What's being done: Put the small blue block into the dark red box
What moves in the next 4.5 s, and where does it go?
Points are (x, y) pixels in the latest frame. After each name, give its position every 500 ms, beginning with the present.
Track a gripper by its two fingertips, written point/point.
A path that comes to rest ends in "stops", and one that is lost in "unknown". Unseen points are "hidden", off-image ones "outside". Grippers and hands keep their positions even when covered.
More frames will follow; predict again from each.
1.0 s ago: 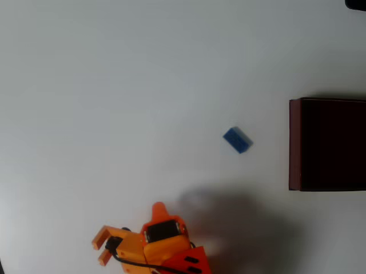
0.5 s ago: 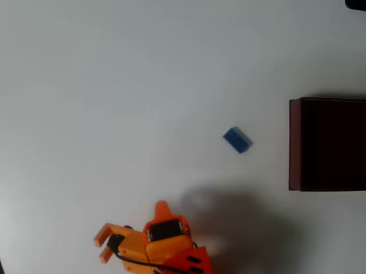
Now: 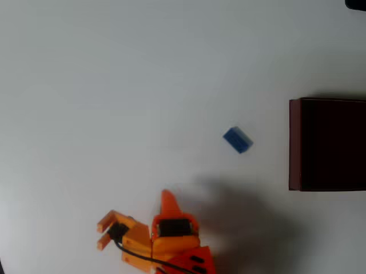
gripper: (165, 206)/(166, 197) (197, 189)/(210, 172) (212, 165)/(225, 148) (222, 150)/(235, 133) (229, 152)/(243, 135) (237, 153)/(241, 148) (284, 167)/(290, 163) (314, 165)/(328, 155) (253, 167)/(255, 163) (163, 197)/(163, 197)

